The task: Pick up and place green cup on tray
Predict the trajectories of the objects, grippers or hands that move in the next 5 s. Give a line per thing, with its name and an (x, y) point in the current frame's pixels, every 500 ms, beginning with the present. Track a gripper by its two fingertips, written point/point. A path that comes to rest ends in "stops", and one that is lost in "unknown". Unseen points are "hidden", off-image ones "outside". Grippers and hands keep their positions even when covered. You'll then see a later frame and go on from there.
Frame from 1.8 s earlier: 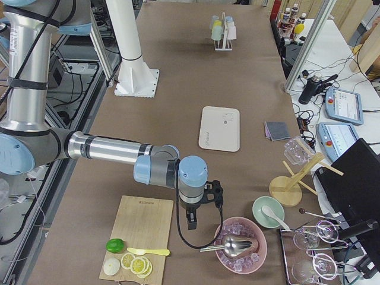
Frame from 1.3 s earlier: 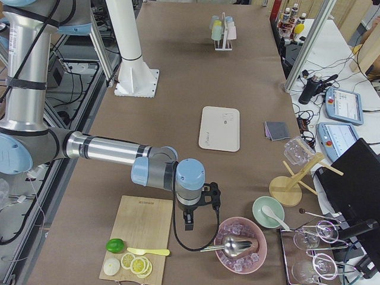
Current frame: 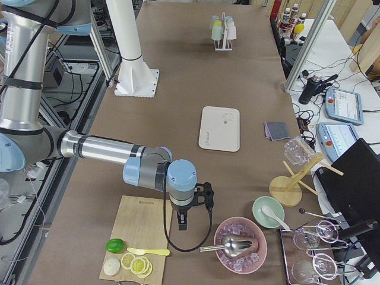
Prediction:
robot's left gripper: outside outside outside outside outside outside outside outside outside/(195, 4) (202, 2)/(195, 8) (203, 9)/(195, 15)
robot's right gripper: (182, 201)/(183, 224) (180, 198)/(181, 220) (178, 198)/(179, 220) (179, 199)/(181, 222) (182, 201)/(183, 223) (200, 178)/(199, 198) (216, 148)/(215, 166) (220, 146)/(221, 162) (227, 140)/(228, 154) (227, 144)/(227, 151) (226, 146)/(226, 151)

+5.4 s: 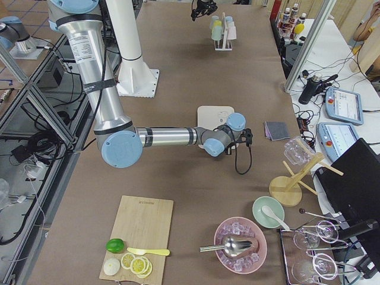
cream rectangular tray: (216, 128) (216, 124) (218, 99) (217, 87) (214, 80) (214, 83) (213, 86) stops
robot's left gripper: (202, 15)/(194, 20) (209, 20)/(199, 26) (204, 25)/(193, 31) (199, 27)/(188, 31) (202, 29)/(193, 30) (204, 31)/(197, 30) (207, 35)/(201, 32) (209, 37)/(203, 33) (211, 36)/(205, 32) stops
robot's right gripper: (226, 149)/(226, 149) (226, 144)/(226, 145) (227, 120)/(227, 121) (222, 98)/(222, 99) (221, 96)/(221, 97) (220, 99)/(220, 99) (220, 103)/(220, 104) (226, 102)/(226, 112) (234, 109)/(235, 122) (232, 134)/(238, 149) (215, 166)/(219, 184)

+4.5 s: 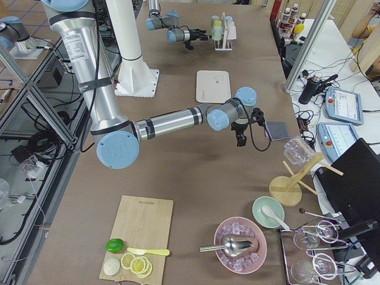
robot's left gripper: (212, 36)/(207, 32) (213, 38)/(208, 32) (215, 36)/(210, 31) (216, 36)/(210, 30) (218, 34)/(212, 29) (219, 35)/(214, 30) (221, 34)/(215, 29) (222, 33)/(216, 28) stops
robot's right gripper: (233, 131)/(239, 146) (216, 163)/(221, 181) (199, 184)/(198, 205) (196, 188)/(195, 209) (195, 189)/(193, 210) (195, 192)/(193, 213) (196, 194)/(194, 215) (196, 194)/(195, 215) (197, 192)/(195, 213) (196, 196)/(194, 217) (197, 196)/(195, 217)

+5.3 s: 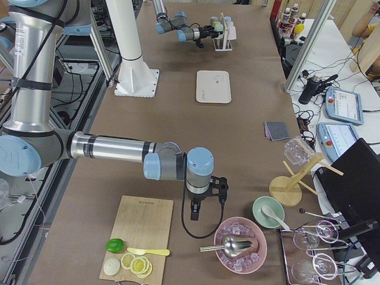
pale green cup: (218, 31) (218, 27) (218, 23) (217, 19) (216, 21) (214, 23) (212, 25) (211, 28) (209, 31) (210, 39) (211, 50)
robot's left gripper: (223, 32)/(219, 28) (223, 29)/(219, 25) (222, 25)/(219, 21) (221, 19)/(218, 17) (219, 21)/(216, 21) (218, 25)/(214, 26) (218, 23)/(214, 26) (219, 24)/(214, 28) (217, 26)/(211, 33) (215, 37)/(209, 43) (217, 48)/(210, 55)

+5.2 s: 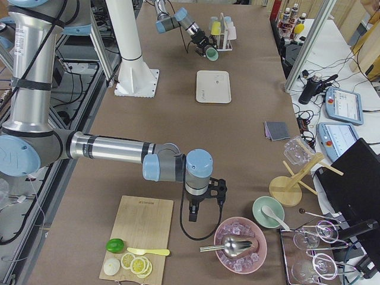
pale green cup: (211, 53) (210, 59) (211, 65) (214, 69) (217, 73) (219, 77) (219, 77) (219, 77) (218, 78) stops
robot's left gripper: (217, 52)/(210, 58) (215, 60)/(207, 66) (215, 68)/(208, 73) (218, 74)/(211, 79) (223, 78)/(216, 83) (224, 79)/(217, 84) (223, 79)/(217, 84) (223, 79)/(216, 83) (223, 79)/(216, 83) (224, 77)/(214, 83) (223, 75)/(214, 80)

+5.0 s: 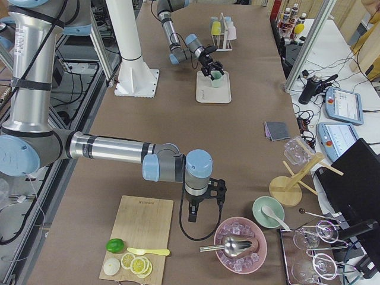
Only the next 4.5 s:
robot's left gripper: (223, 75)/(214, 80) (226, 73)/(216, 77) (231, 65)/(222, 69) (231, 49)/(222, 54) (232, 38)/(223, 44) (237, 23)/(229, 28) (235, 3)/(230, 8) outside outside outside

